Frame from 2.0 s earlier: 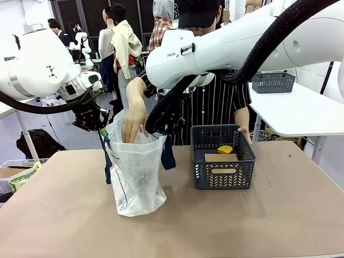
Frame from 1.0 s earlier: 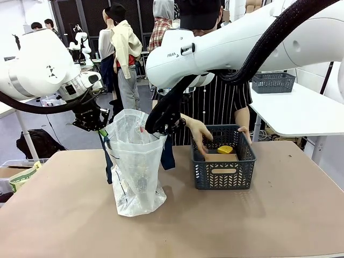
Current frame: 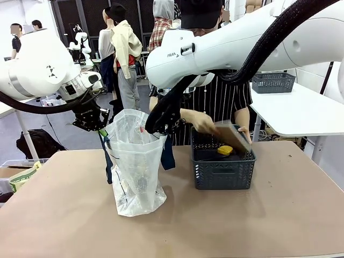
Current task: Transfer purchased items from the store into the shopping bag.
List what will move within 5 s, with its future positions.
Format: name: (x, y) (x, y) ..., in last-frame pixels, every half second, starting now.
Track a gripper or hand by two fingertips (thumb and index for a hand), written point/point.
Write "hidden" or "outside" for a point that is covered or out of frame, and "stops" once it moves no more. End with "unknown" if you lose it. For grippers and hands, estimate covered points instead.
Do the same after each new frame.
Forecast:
brown notebook: (232, 138) (184, 111) (136, 84) (130, 143) (134, 169) stops
thin black pencil: (213, 159) (213, 159) (213, 159) (213, 159) (213, 159) (214, 159) (216, 160) hidden hidden (223, 144) (220, 143)
hand on the left: (218, 133)/(215, 135) (174, 102)/(175, 113) (130, 72)/(134, 90) (133, 110)/(128, 119) (152, 108)/(148, 110) (203, 128)/(200, 129) (224, 159)/(220, 161) (216, 164)/(210, 167) (218, 160)/(217, 163) (228, 151)/(235, 152) (224, 150)/(231, 152)

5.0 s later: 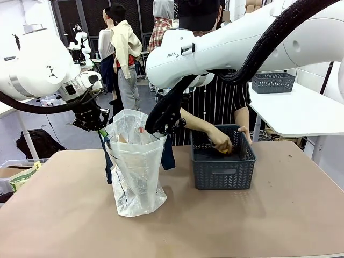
translucent white shopping bag: (137, 163) (137, 163) (137, 163) (137, 163) (137, 164) (138, 165) (140, 168) (140, 170) stops
dark gray perforated basket: (223, 157) (223, 157) (223, 157) (223, 157) (223, 157) (223, 157) (224, 156) (238, 140) (247, 128) (247, 119) (259, 109)
yellow tape measure: (224, 149) (192, 112) (143, 94) (140, 140) hidden hidden hidden hidden hidden hidden hidden
thin black pencil: (220, 143) hidden (139, 77) hidden hidden hidden hidden hidden hidden hidden hidden
hand on the left: (224, 150)/(231, 152) (190, 114)/(193, 117) (147, 88)/(135, 99) (145, 137)/(131, 145) (143, 119)/(131, 129) outside (201, 125)/(193, 144) (211, 113)/(205, 132) (212, 108)/(214, 114) (211, 103)/(223, 111) (229, 96)/(243, 102)
hand on the right: (238, 130)/(251, 144) (238, 130)/(251, 144) (238, 130)/(251, 144) (238, 130)/(251, 144) (238, 130)/(251, 144) (238, 130)/(251, 144) (239, 127)/(251, 141) (249, 112)/(259, 119) (236, 103)/(252, 101) (228, 97)/(239, 94) (235, 93)/(245, 87)
robot's left gripper: (105, 137)/(104, 137) (105, 137)/(104, 137) (105, 137)/(104, 137) (105, 137)/(104, 137) (105, 137)/(104, 137) (105, 137)/(105, 137) (121, 137)/(121, 137) (127, 135)/(126, 135) (132, 131)/(127, 136) (135, 127)/(129, 135) (136, 123)/(131, 131)
robot's right gripper: (164, 143)/(164, 143) (164, 143)/(164, 143) (164, 143)/(164, 143) (164, 143)/(164, 143) (164, 143)/(164, 143) (164, 143)/(164, 143) (154, 141)/(154, 141) (149, 144)/(149, 144) (146, 144)/(146, 144) (143, 144)/(142, 144) (137, 144)/(137, 144)

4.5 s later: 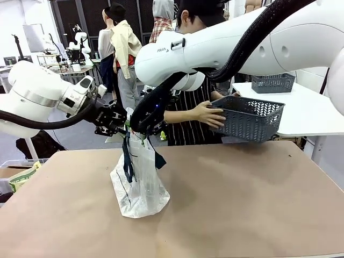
dark gray perforated basket: (247, 119) (259, 109) (271, 100) (289, 99) (301, 99) (304, 102) stops
hand on the left: (211, 103)/(223, 111) (229, 96)/(243, 102) (246, 89)/(263, 94) (269, 89)/(286, 93) (286, 90)/(303, 94) (290, 95)/(306, 99) (291, 97)/(306, 102) (291, 97)/(306, 103) stops
hand on the right: (228, 97)/(239, 94) (235, 93)/(245, 87) (241, 89)/(250, 81) (257, 89)/(263, 83) (269, 88)/(275, 83) (274, 91)/(278, 87) stops
robot's left gripper: (135, 127)/(129, 135) (136, 123)/(131, 131) (137, 121)/(128, 134) (139, 122)/(129, 134) (140, 124)/(131, 133) (139, 132)/(137, 134) (138, 133)/(138, 133) (138, 133)/(138, 133) (138, 133)/(138, 133) (136, 134)/(136, 134) (135, 135)/(135, 135)
robot's right gripper: (143, 144)/(142, 144) (137, 144)/(137, 144) (134, 145)/(134, 145) (130, 147)/(130, 147) (131, 147)/(131, 147) (129, 147)/(128, 147) (129, 147)/(129, 147) (129, 147)/(129, 147) (135, 148)/(125, 146) (142, 146)/(120, 143) (143, 146)/(118, 143)

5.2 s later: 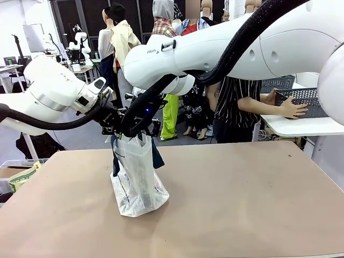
dark gray perforated basket: (273, 83) (273, 83) (273, 83) (275, 83) (282, 85) (289, 90) (291, 94) stops
hand on the right: (275, 93)/(278, 89) (272, 87)/(279, 84) (270, 82)/(279, 80) (269, 83)/(276, 79) (271, 82)/(278, 81) (278, 84)/(286, 85) (282, 88)/(291, 87) (285, 91)/(294, 88) stops
robot's left gripper: (135, 135)/(135, 135) (135, 134)/(135, 135) (135, 134)/(135, 134) (140, 131)/(133, 137) (141, 130)/(133, 137) (144, 131)/(136, 138) (145, 133)/(138, 140) (145, 135)/(139, 140) (143, 138)/(143, 138) stops
robot's right gripper: (143, 147)/(118, 143) (135, 149)/(122, 148) (129, 150)/(128, 150) (128, 151)/(127, 151) (126, 152)/(126, 152) stops

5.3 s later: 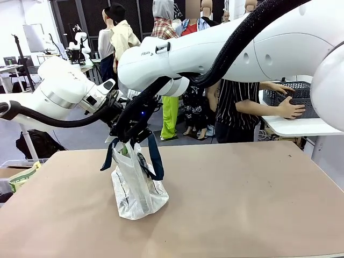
translucent white shopping bag: (137, 175) (137, 173) (137, 170) (137, 170) (137, 168) (137, 166) (137, 166) (137, 166) (138, 167) (137, 167) (136, 165)
hand on the left: (291, 97)/(304, 106) (292, 97)/(306, 106) (292, 97)/(306, 105) (292, 97)/(306, 105) (292, 97)/(307, 105) (294, 100)/(307, 108) (298, 108)/(306, 113) (299, 113)/(304, 116) (298, 114)/(302, 117) stops
robot's left gripper: (143, 138)/(142, 138) (143, 140)/(143, 140) (141, 140)/(141, 140) (141, 138)/(141, 138) (140, 135)/(139, 135) (136, 129)/(136, 129) (131, 126)/(131, 126) (135, 122)/(135, 122) (142, 117)/(142, 117) (149, 115)/(143, 120) (151, 116)/(137, 124)
robot's right gripper: (126, 153)/(125, 153) (130, 144)/(116, 142) (142, 131)/(116, 126) (145, 129)/(118, 124) (157, 110)/(130, 103) (191, 108)/(166, 97) (226, 114)/(202, 98) (232, 123)/(210, 107) (236, 130)/(215, 114) stops

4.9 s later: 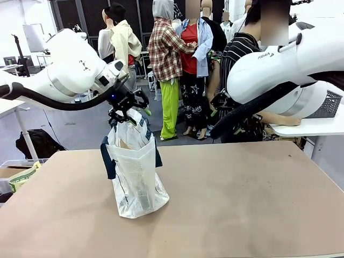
robot's left gripper: (151, 115)/(138, 124) (144, 113)/(128, 118) (142, 111)/(119, 117) (140, 111)/(116, 117) (135, 113)/(111, 119) (139, 123)/(116, 129) (147, 118)/(124, 126) (152, 122)/(129, 129) (147, 128)/(124, 132) (145, 131)/(121, 134) (140, 134)/(127, 135)
robot's right gripper: (235, 133)/(215, 116) (234, 135)/(214, 118) (227, 138)/(206, 122) (221, 136)/(199, 122) stops

